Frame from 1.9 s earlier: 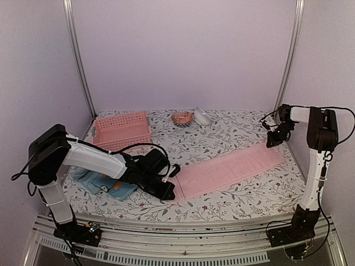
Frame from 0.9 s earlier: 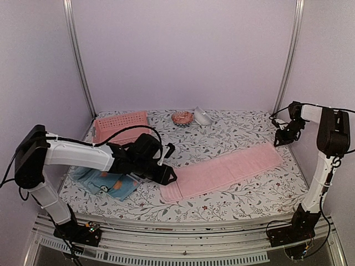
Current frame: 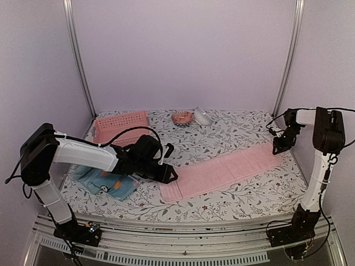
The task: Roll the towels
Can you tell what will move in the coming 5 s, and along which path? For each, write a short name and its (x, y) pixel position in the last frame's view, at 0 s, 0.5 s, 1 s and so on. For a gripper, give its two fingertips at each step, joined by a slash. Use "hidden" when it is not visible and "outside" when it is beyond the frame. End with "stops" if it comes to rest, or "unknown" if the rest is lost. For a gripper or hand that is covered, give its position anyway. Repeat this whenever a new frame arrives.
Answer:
pink towel: (224, 171) (224, 171) (228, 169) (240, 165) (244, 162) (232, 168) (228, 169) (223, 171) (220, 172) stops
robot's left gripper: (170, 176)/(177, 177) (169, 175)/(176, 177) (162, 173)/(169, 175) (160, 175)/(167, 176) (160, 175)/(167, 177) (161, 177)/(168, 179) (164, 182)/(171, 184) (170, 181)/(176, 182) (178, 183)/(184, 184) (183, 184)/(186, 185) (185, 185)/(187, 185)
robot's right gripper: (274, 153)/(278, 152) (274, 153)/(274, 153) (280, 145)/(281, 145) (293, 137)/(293, 137) (289, 136)/(290, 136) (265, 152)/(265, 152) (248, 152)/(248, 152) (228, 158)/(228, 158) (212, 168)/(212, 168) (203, 168)/(203, 168) (200, 168)/(200, 168)

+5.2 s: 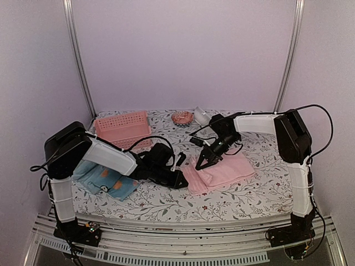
pink towel: (218, 172) (217, 172) (217, 172) (217, 172) (215, 172) (210, 173) (205, 177) (207, 175) (208, 171) stops
robot's left gripper: (185, 185)/(187, 186) (185, 185)/(188, 186) (171, 187)/(178, 188) (201, 151)/(201, 151) (201, 177)/(201, 177) (187, 164)/(187, 164) (186, 158)/(191, 160) (180, 180)/(180, 180) (183, 160)/(183, 160) (189, 155)/(192, 157) (203, 193)/(203, 193)
robot's right gripper: (197, 169)/(197, 169) (191, 169)/(194, 170) (198, 157)/(201, 157) (234, 124)/(245, 115) (233, 152)/(233, 152) (238, 172)/(238, 172) (233, 175)/(233, 174) (234, 180)/(235, 179) (232, 186)/(233, 184) (233, 180)/(234, 179) (231, 186)/(232, 186)

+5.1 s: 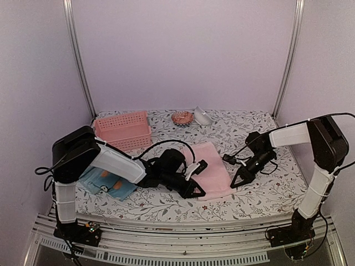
pink towel: (208, 171) (208, 172) (207, 172) (207, 172) (207, 172) (207, 172) (206, 176) (205, 180) stops
robot's left gripper: (204, 194)/(204, 194) (201, 198)/(201, 198) (192, 186)/(194, 189) (169, 162)/(185, 176) (171, 163)/(186, 172) (171, 169)/(185, 176) (168, 178)/(176, 186) (191, 196)/(194, 209) (206, 198)/(207, 211) (207, 203)/(207, 210) (208, 206)/(208, 208)
robot's right gripper: (231, 187)/(232, 186) (231, 191)/(231, 191) (228, 187)/(229, 186) (231, 175)/(234, 154) (218, 196)/(217, 187) (218, 202)/(217, 194) (212, 200)/(212, 199) (213, 206)/(212, 206) (214, 207)/(214, 206) (214, 207)/(214, 207) (216, 200)/(214, 198)

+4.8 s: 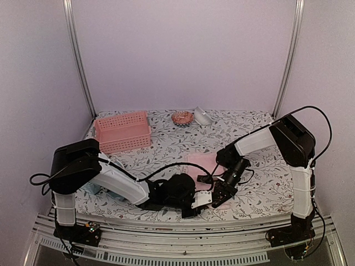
robot's left gripper: (207, 206)/(208, 208) (208, 208)/(208, 209) (206, 208)/(206, 209) (203, 204)/(203, 204) (203, 204)/(203, 204) (203, 204)/(203, 204) (201, 204)/(202, 203) (174, 195)/(180, 199) (197, 197)/(199, 206) (201, 204)/(202, 212) (205, 202)/(206, 210)
robot's right gripper: (214, 207)/(214, 206) (215, 185)/(214, 183) (212, 185)/(213, 183) (227, 165)/(227, 160) (217, 203)/(215, 193) (211, 205)/(210, 198) (209, 205)/(209, 203) (208, 204)/(208, 204) (210, 207)/(210, 207) stops

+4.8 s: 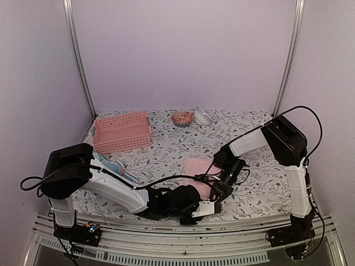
robot's left gripper: (204, 206)/(204, 214) (204, 203)/(204, 208) (205, 206)/(206, 207) (209, 200)/(209, 200) (205, 200)/(206, 200) (202, 198)/(204, 198) (185, 185)/(188, 189) (204, 190)/(205, 200) (201, 189)/(202, 199) (201, 190)/(202, 197) (202, 197)/(202, 200)
robot's right gripper: (211, 207)/(210, 207) (211, 207)/(211, 207) (221, 179)/(220, 177) (233, 191)/(231, 182) (215, 205)/(213, 193) (211, 199)/(211, 198) (213, 193)/(213, 193) (212, 194)/(212, 194) (212, 194)/(212, 194) (212, 195)/(212, 195) (217, 184)/(217, 182)

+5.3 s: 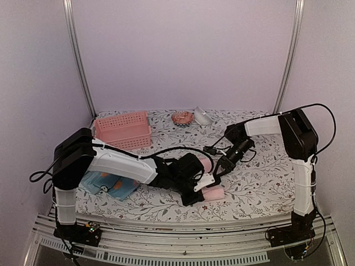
robot's left gripper: (200, 198)/(201, 200) (195, 194)/(195, 195) (195, 194)/(196, 194) (189, 190)/(192, 191) (176, 182)/(181, 191) (195, 181)/(197, 194) (198, 186)/(198, 190) (199, 191)/(200, 194) (205, 193)/(205, 197) (200, 189)/(201, 191) (198, 189)/(199, 189)
robot's right gripper: (214, 177)/(215, 176) (225, 175)/(225, 167) (206, 200)/(204, 185) (201, 193)/(201, 191) (203, 188)/(203, 187) (204, 188)/(204, 187) (205, 188)/(205, 187) (204, 181)/(205, 180) (206, 175)/(207, 174) (227, 180)/(226, 172) (208, 193)/(205, 180)

